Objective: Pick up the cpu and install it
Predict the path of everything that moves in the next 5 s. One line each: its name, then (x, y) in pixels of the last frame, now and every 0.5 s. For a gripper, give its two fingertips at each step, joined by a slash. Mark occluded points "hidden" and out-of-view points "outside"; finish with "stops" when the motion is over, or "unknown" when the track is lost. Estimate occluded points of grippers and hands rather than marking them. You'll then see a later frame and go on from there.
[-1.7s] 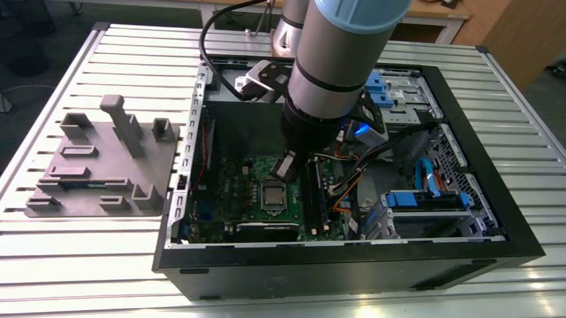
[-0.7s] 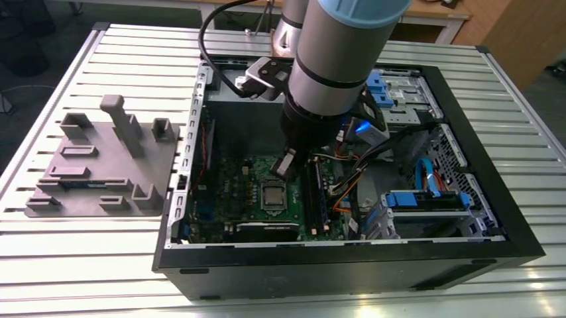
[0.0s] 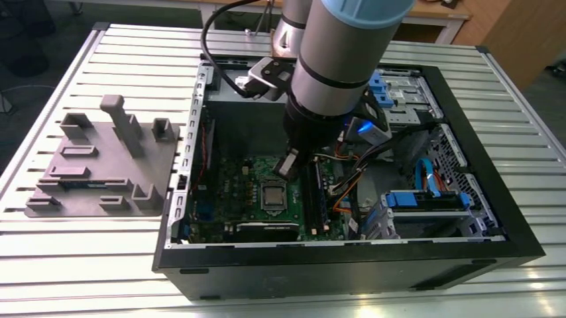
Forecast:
gripper: (294, 175)/(293, 175) (298, 175)/(298, 175) (298, 174)/(298, 174) (298, 172)/(298, 172) (299, 172)/(299, 172) (301, 172)/(301, 172) (301, 168)/(301, 168) stops

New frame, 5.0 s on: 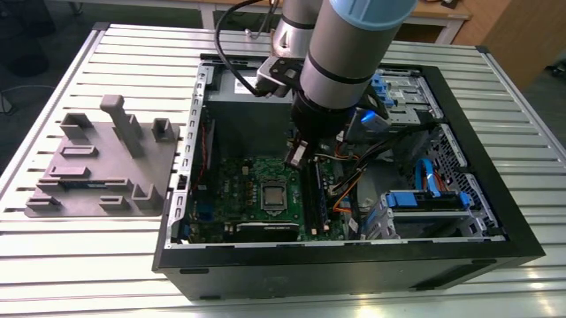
gripper: (298, 165)/(298, 166) (298, 167)/(298, 168) (298, 170)/(298, 170) (297, 171)/(297, 171) (297, 171)/(297, 171) (297, 171)/(297, 171) (297, 171)/(297, 171) (296, 173)/(296, 173) (296, 174)/(296, 174) (296, 176)/(296, 176) (296, 179)/(296, 179)

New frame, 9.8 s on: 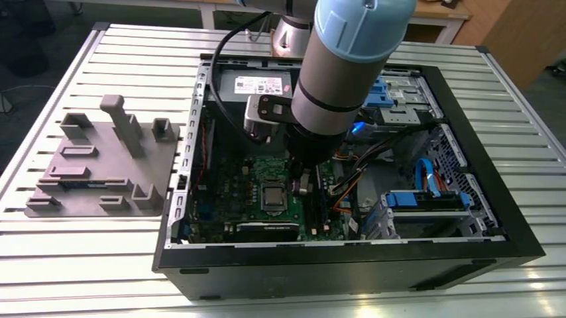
gripper: (292, 186)/(292, 186) (293, 187)/(293, 187) (294, 189)/(294, 189) (294, 191)/(294, 191) (294, 193)/(294, 193) (294, 194)/(294, 194) (295, 195)/(295, 195) (294, 197)/(294, 197) (293, 199)/(293, 199) stops

